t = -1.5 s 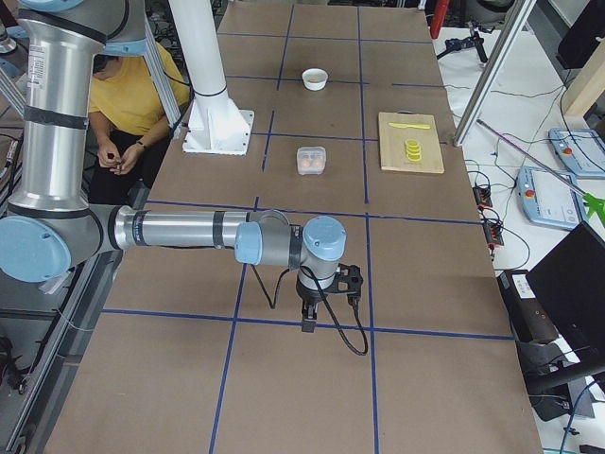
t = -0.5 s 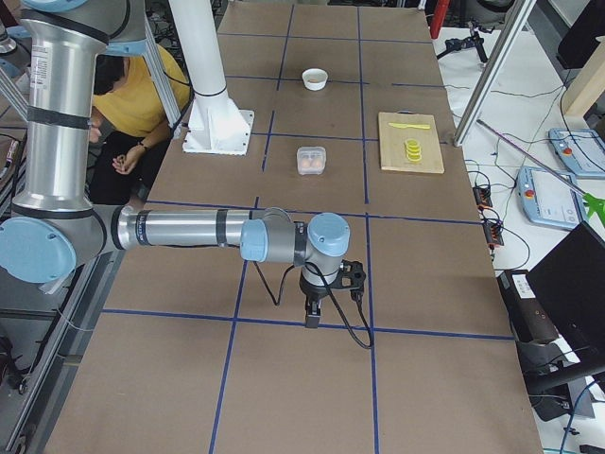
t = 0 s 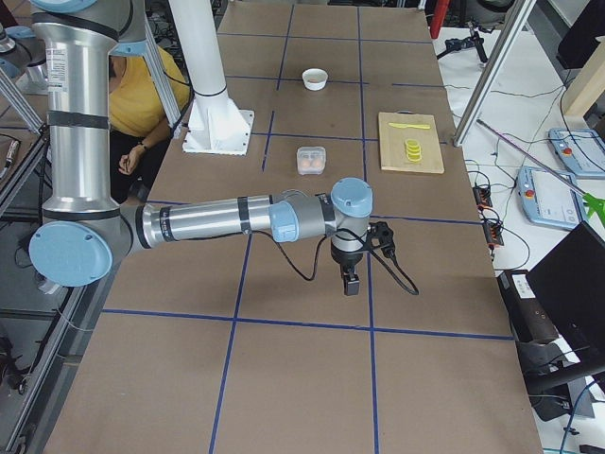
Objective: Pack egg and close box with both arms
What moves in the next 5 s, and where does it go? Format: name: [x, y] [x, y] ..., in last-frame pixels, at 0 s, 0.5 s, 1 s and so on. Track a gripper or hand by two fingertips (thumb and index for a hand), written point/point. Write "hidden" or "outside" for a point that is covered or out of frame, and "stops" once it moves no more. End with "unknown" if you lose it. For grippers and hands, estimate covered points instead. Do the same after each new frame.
human hand on the left: outside outside [117, 147]/[115, 153] [123, 157]/[121, 164] [129, 168]/[128, 176] outside outside outside outside outside outside
robot's left gripper: outside/[355, 0] outside/[358, 4] [357, 17]/[346, 23] [337, 39]/[330, 44] [326, 62]/[324, 67] [321, 73]/[319, 79] [318, 76]/[315, 82] [317, 77]/[314, 83] [317, 77]/[313, 83] [314, 80]/[311, 86] [313, 81]/[310, 87]
robot's right gripper: [339, 264]/[346, 293] [349, 250]/[358, 278] stops

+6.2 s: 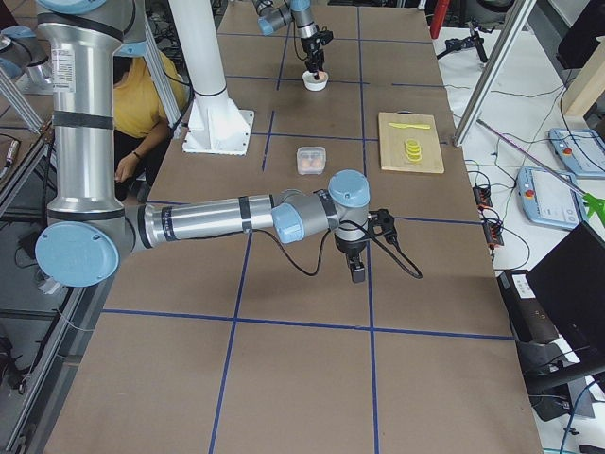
brown egg: [320, 76] [321, 90] [322, 105] [319, 122] [314, 141] [309, 146] [307, 152] stops
human hand on the left: outside outside [119, 144]/[115, 145] [119, 155]/[116, 158] [119, 173]/[117, 180] outside outside [119, 179]/[115, 183] outside outside outside
robot's left gripper: [322, 77]/[317, 81] [333, 89]/[327, 91] [329, 103]/[320, 104] [324, 127]/[314, 130] [318, 144]/[308, 147] [313, 149]/[303, 152] [313, 150]/[301, 153] [318, 144]/[298, 149] [333, 129]/[313, 135] [359, 89]/[342, 97] [379, 44]/[365, 54]

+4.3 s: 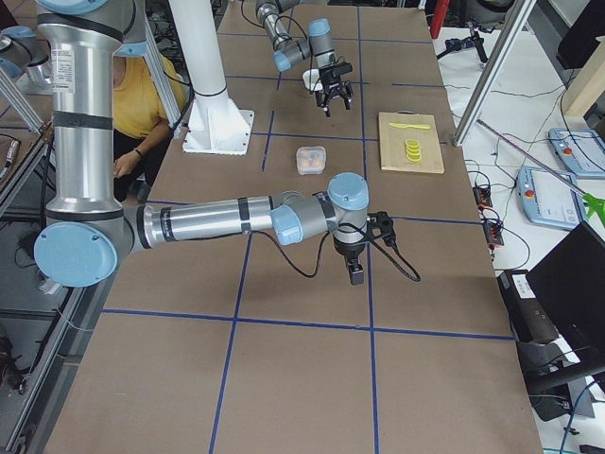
robot's left gripper: [346, 112]/[328, 118] [373, 64]/[357, 73] [379, 26]/[368, 37] outside/[364, 7] outside outside stops
robot's right gripper: [346, 253]/[354, 281] [343, 257]/[351, 285] [339, 265]/[346, 293] [340, 266]/[347, 294] [341, 264]/[348, 292] [344, 259]/[351, 287] [341, 224]/[345, 249] [322, 207]/[323, 212] [315, 174]/[315, 174] [313, 149]/[313, 149] [321, 161]/[321, 161]

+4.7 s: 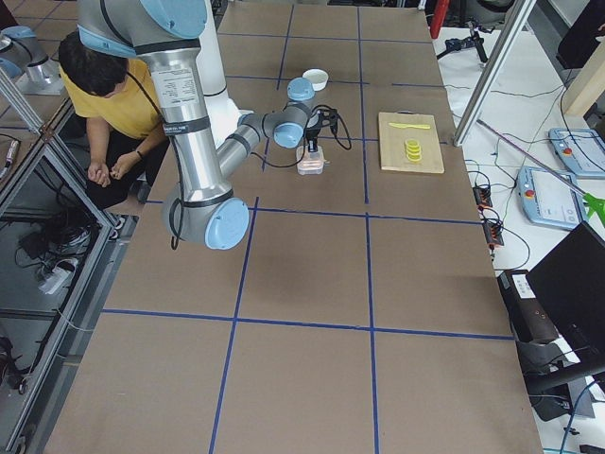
human hand on the left: [109, 178]/[104, 185] [104, 177]/[100, 184] [99, 177]/[96, 183] [103, 178]/[99, 184] [109, 179]/[104, 185] [110, 179]/[105, 185] [110, 179]/[105, 185] [110, 179]/[105, 185] [110, 178]/[106, 185] [110, 164]/[105, 171] [108, 136]/[102, 144]
robot's right gripper: [314, 151]/[314, 151] [326, 170]/[326, 170] [337, 212]/[337, 212] [332, 260]/[335, 278] [323, 297]/[327, 329] [318, 303]/[321, 335] [316, 303]/[319, 335] [314, 304]/[316, 336] [313, 304]/[315, 336] stops

